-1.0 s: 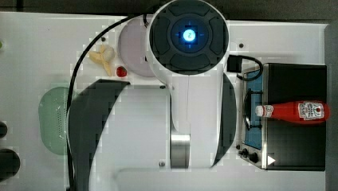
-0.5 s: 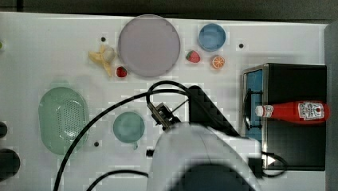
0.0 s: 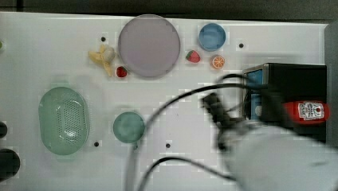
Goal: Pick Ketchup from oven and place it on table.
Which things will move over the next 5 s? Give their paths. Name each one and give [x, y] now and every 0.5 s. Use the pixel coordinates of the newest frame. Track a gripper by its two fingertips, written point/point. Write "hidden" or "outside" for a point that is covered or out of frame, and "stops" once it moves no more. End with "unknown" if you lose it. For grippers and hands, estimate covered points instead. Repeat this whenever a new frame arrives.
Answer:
red ketchup bottle: [294, 112] [294, 112] [294, 112] [294, 112] [292, 111] [293, 109] [293, 102] [290, 94] [243, 88] hidden hidden
gripper: [235, 144]/[216, 107] [289, 137]/[284, 104] [315, 133]/[314, 102] [312, 131]/[314, 103] [306, 128]/[309, 102] [305, 124]/[309, 104] [310, 115]/[312, 94] [315, 103]/[313, 79] [270, 90]/[259, 63] [169, 90]/[153, 73] [162, 107]/[149, 93]

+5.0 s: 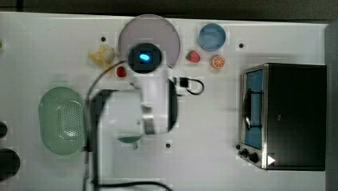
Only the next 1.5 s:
gripper: [165, 108]/[152, 94] [191, 124]/[180, 110] [185, 120]/[171, 103] [182, 96]/[165, 73]

